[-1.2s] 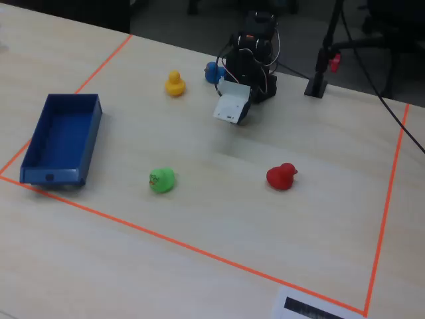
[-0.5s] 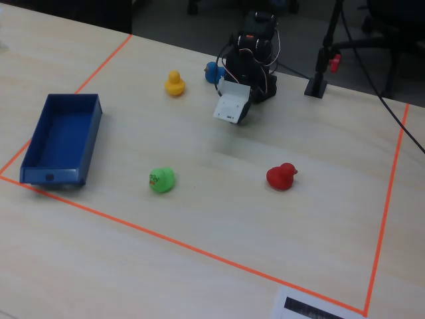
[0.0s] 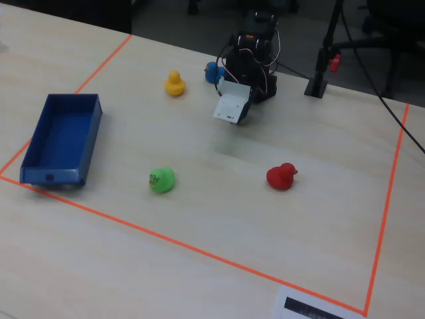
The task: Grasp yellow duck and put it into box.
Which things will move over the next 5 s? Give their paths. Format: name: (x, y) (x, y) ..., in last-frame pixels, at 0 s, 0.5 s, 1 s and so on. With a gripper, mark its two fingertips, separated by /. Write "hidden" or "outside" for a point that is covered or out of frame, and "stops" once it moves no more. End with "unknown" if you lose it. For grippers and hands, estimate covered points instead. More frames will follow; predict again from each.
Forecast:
black robot gripper: (238, 124)/(232, 122) (238, 124)/(232, 122) (238, 124)/(232, 122) (238, 124)/(232, 123) (227, 119)/(220, 117) (182, 84)/(181, 81) (150, 58)/(164, 55) (154, 58)/(180, 51) (155, 68)/(184, 60) (156, 80)/(184, 70) (166, 86)/(186, 75)

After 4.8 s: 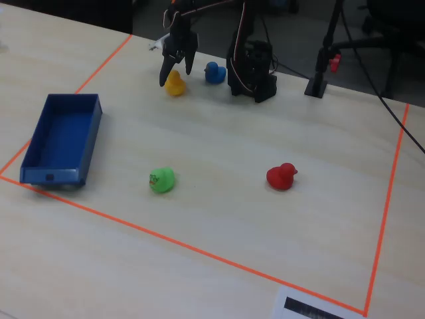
yellow rubber duck: (175, 84) (175, 80) (158, 67) (112, 68) (71, 85) (63, 110) (63, 129) stops
black robot gripper: (161, 86)/(188, 74) (174, 85)/(183, 77) (158, 73)/(165, 67) (111, 76)/(118, 70) (69, 95)/(75, 87) (62, 117)/(68, 107) (62, 123)/(72, 110) (62, 99)/(69, 92) (174, 103)/(171, 101) (231, 119)/(226, 118) (237, 124)/(232, 123)

